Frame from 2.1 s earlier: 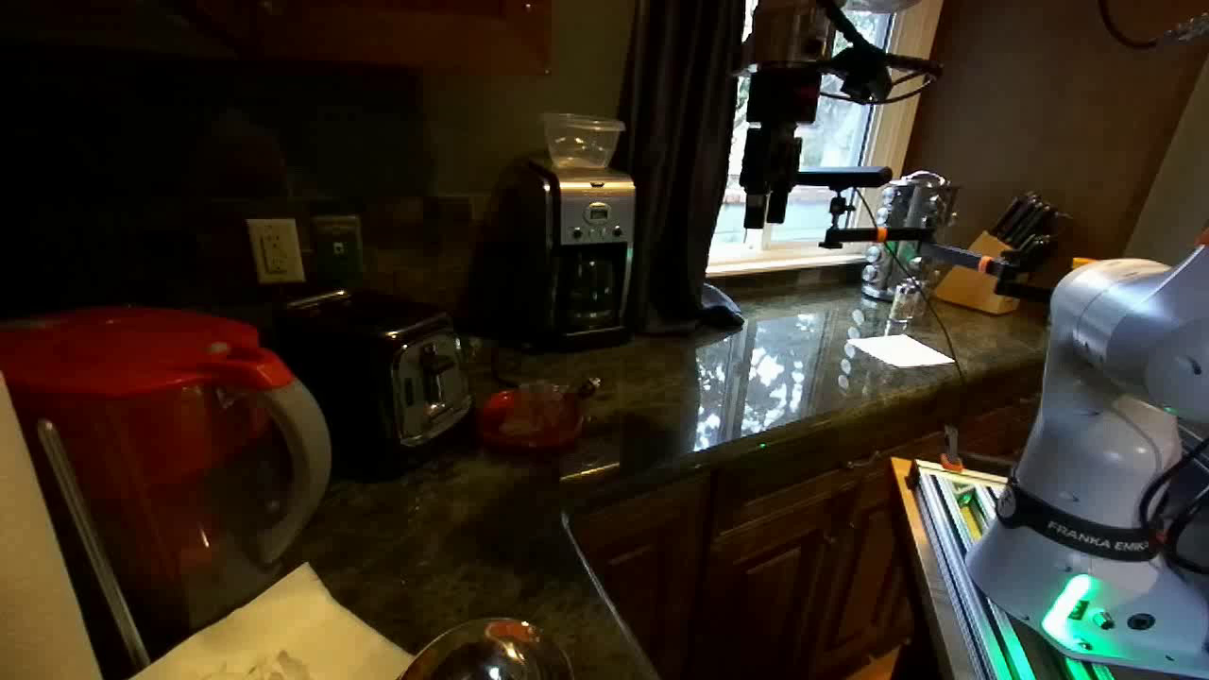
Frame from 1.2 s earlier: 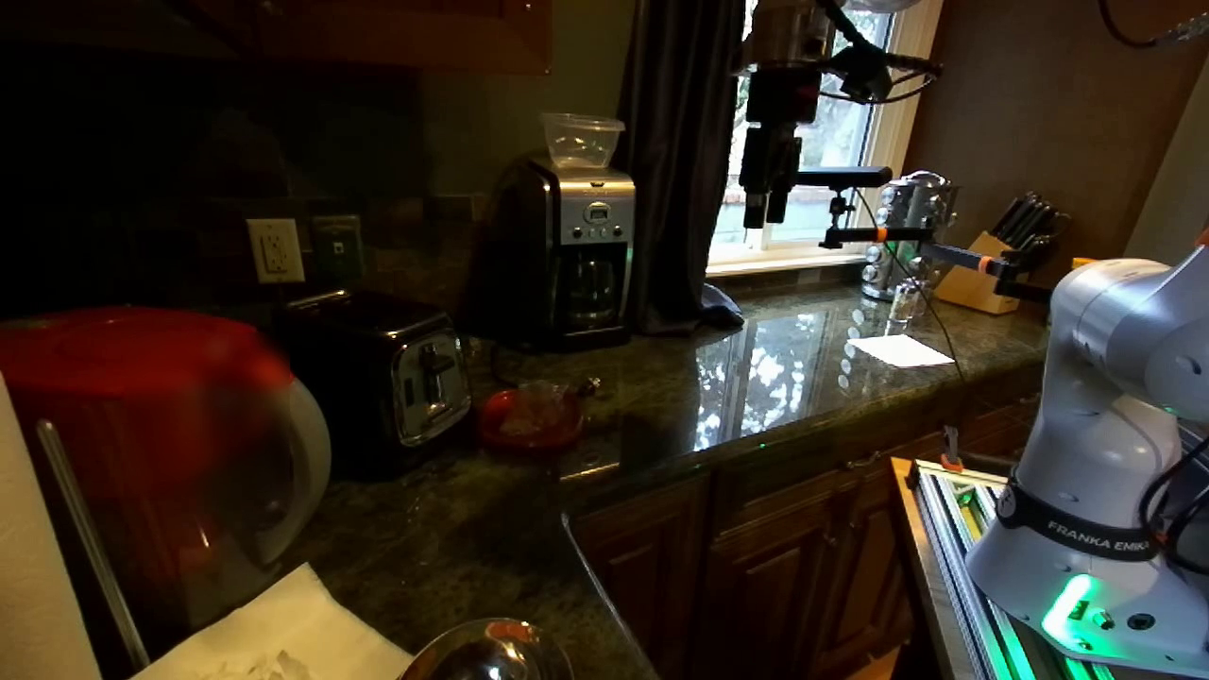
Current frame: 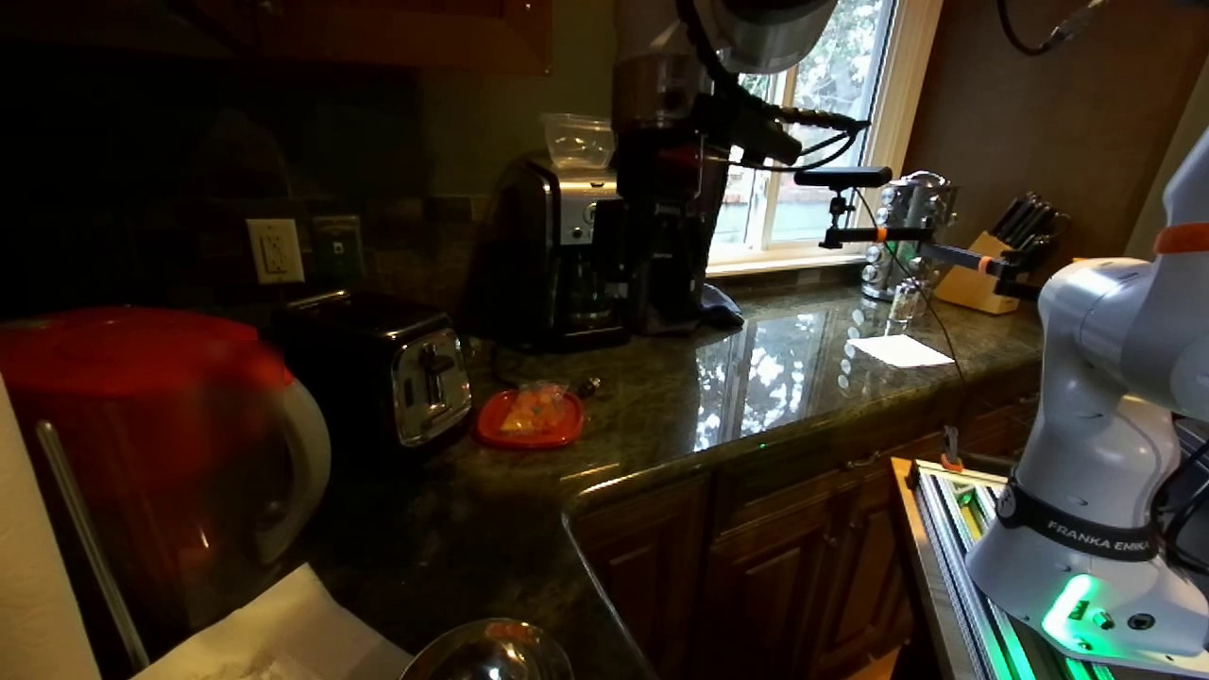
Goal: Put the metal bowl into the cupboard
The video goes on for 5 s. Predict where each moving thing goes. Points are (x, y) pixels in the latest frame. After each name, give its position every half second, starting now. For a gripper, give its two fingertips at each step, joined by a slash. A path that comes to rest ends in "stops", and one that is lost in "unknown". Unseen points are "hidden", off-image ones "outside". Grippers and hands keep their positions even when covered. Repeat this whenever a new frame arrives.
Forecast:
metal bowl: (487, 672) (487, 672) (487, 672) (487, 672) (487, 672) (487, 672) (483, 669) (479, 640) (483, 566) (495, 538) (493, 526)
gripper: (676, 317)/(626, 326) (658, 423)/(596, 454) (644, 429)/(570, 455) (606, 532)/(518, 569) (588, 581)/(494, 635) (580, 613)/(519, 657) (556, 636)/(548, 643) (544, 610)/(542, 612) (550, 521)/(548, 522) (578, 504)/(575, 505) (576, 502)/(574, 502)

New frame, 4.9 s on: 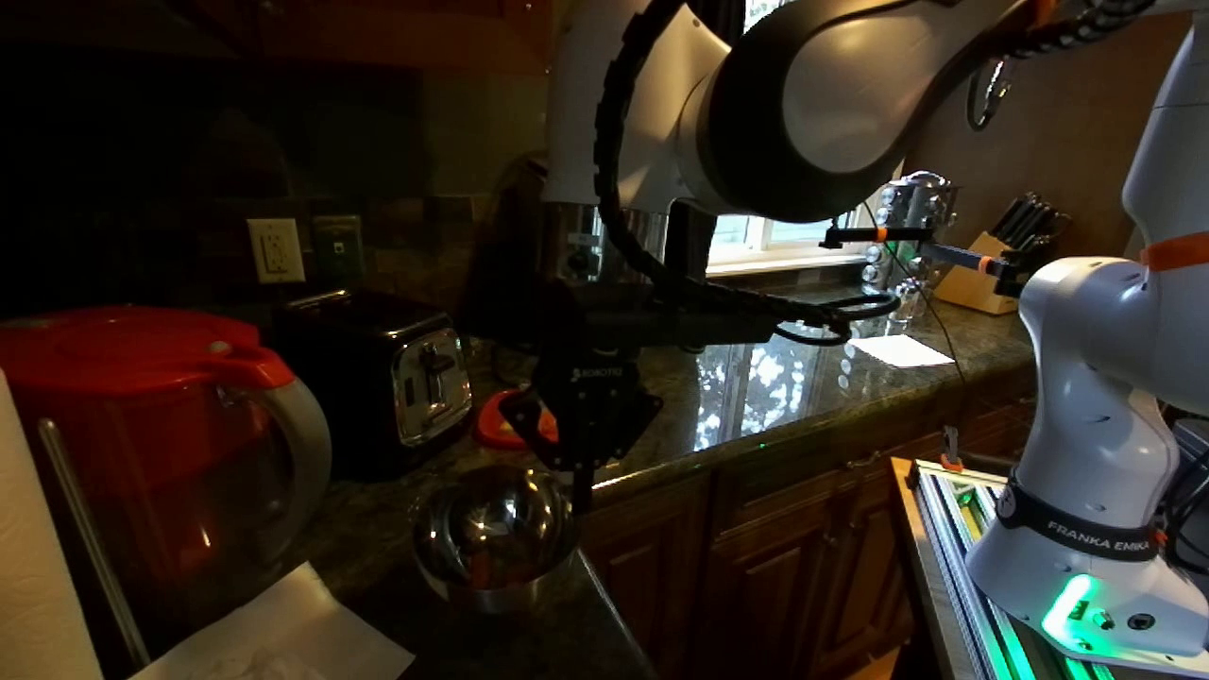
metal bowl: (495, 538) (477, 448) (472, 398) (462, 350) (433, 302) (404, 263) (355, 180) (315, 102) (304, 62) hidden hidden
gripper: (578, 504)/(575, 505) (560, 434)/(557, 434) (573, 413)/(570, 413) (542, 348)/(539, 348) (498, 294)/(496, 293) (476, 273)/(474, 272) (415, 175)/(412, 173) (388, 146)/(386, 145) (370, 28)/(367, 26) outside outside

